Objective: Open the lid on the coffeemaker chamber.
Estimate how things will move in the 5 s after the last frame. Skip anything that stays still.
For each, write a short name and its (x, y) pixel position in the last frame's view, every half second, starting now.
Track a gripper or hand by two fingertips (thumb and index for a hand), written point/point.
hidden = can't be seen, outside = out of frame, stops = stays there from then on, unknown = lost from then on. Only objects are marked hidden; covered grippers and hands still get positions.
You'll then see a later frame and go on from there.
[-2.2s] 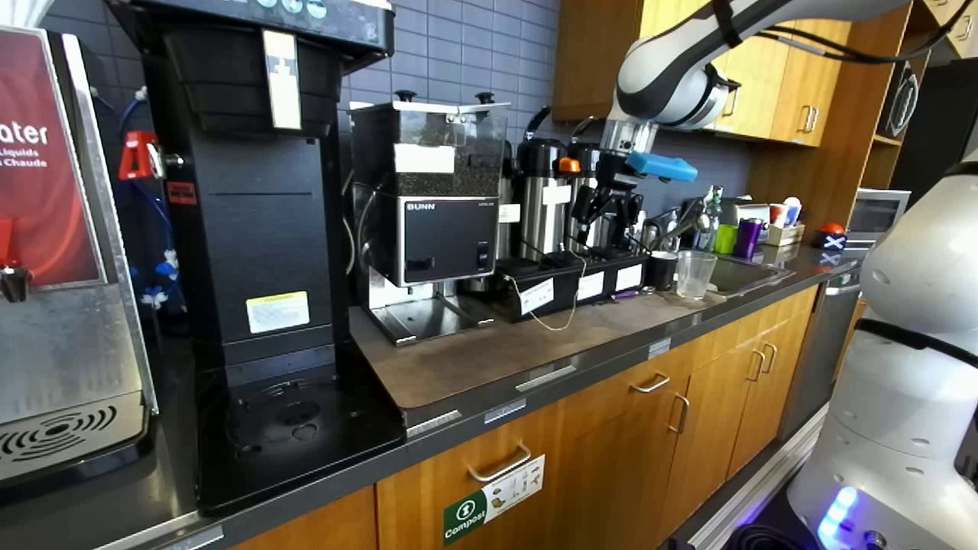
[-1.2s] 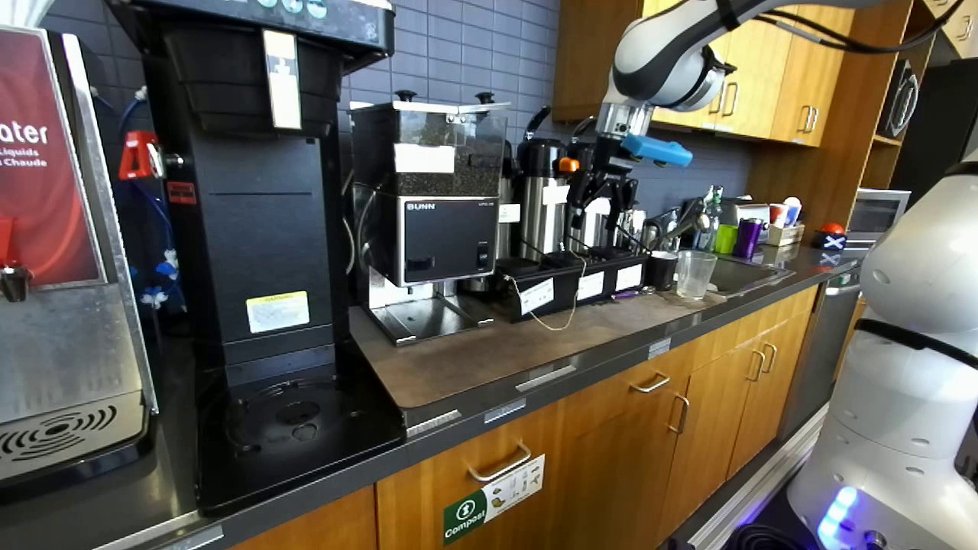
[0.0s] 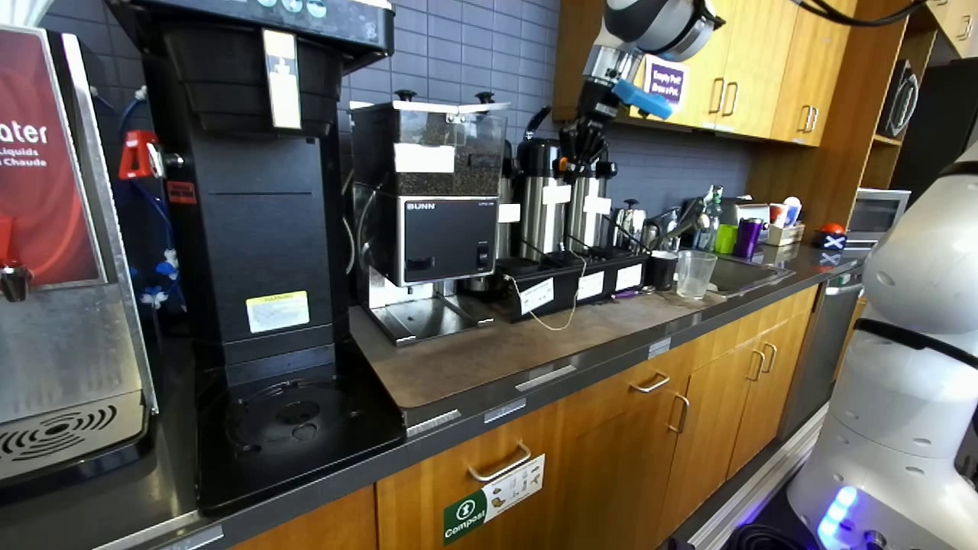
gripper: (568, 183)/(568, 183) (545, 167)/(545, 167) (536, 153)/(535, 152) (528, 141)/(528, 141) (529, 136)/(529, 136) (526, 129)/(526, 129) (522, 126)/(522, 126) (514, 123)/(514, 123) (507, 121)/(506, 120) (499, 121)/(499, 121) (495, 117)/(494, 117)

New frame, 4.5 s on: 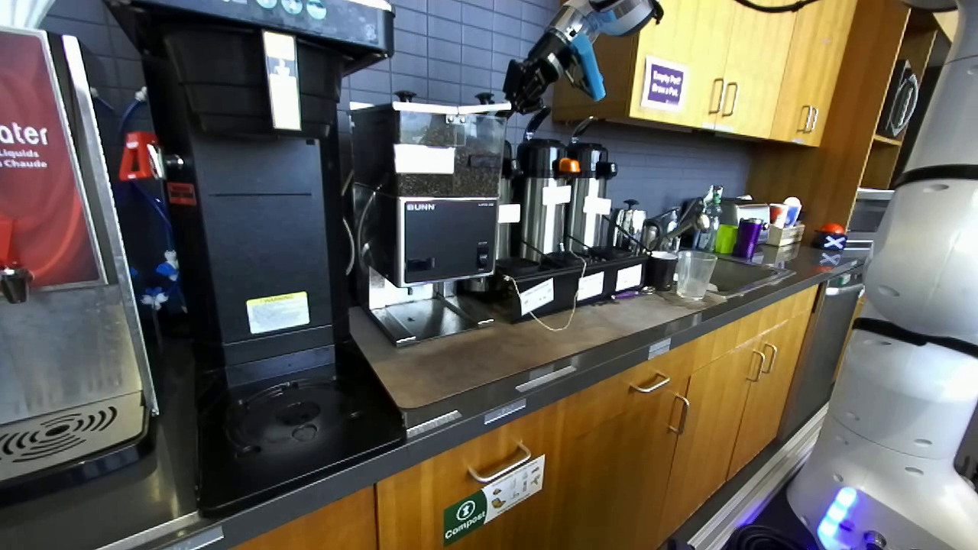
coffee grinder hopper lid with black knob: (457, 107) (457, 106) (457, 102) (456, 97) (454, 90) (449, 84) (438, 77) (427, 72) stops
white mug: hidden hidden hidden hidden hidden (47, 406) (42, 388) stops
human hand: outside outside outside outside outside (93, 387)/(112, 400) (86, 309)/(122, 317) (44, 227)/(90, 234) (8, 194)/(34, 215) (11, 199)/(36, 224) (10, 205)/(34, 232)
gripper: (499, 121)/(499, 120) (495, 117)/(494, 117) (495, 110)/(495, 110) (494, 101)/(494, 101) (494, 90)/(494, 89) (486, 81)/(486, 80) (471, 84)/(471, 84) (459, 84)/(459, 84) (461, 80)/(461, 80) (484, 72)/(484, 72) (525, 110)/(525, 110)

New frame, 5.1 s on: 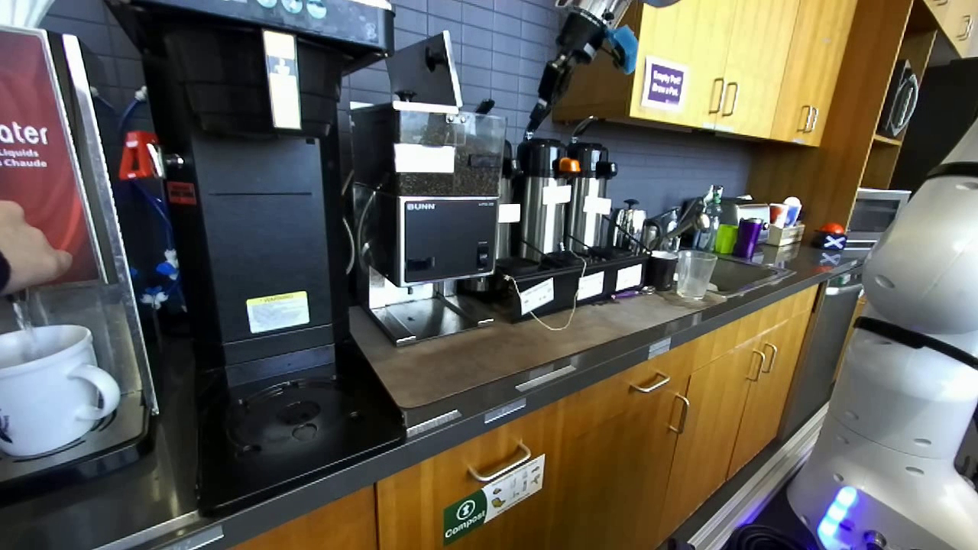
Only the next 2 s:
gripper: (535, 120)/(535, 120) (577, 157)/(577, 157) (616, 199)/(616, 199) (654, 231)/(654, 231) (697, 261)/(697, 261)

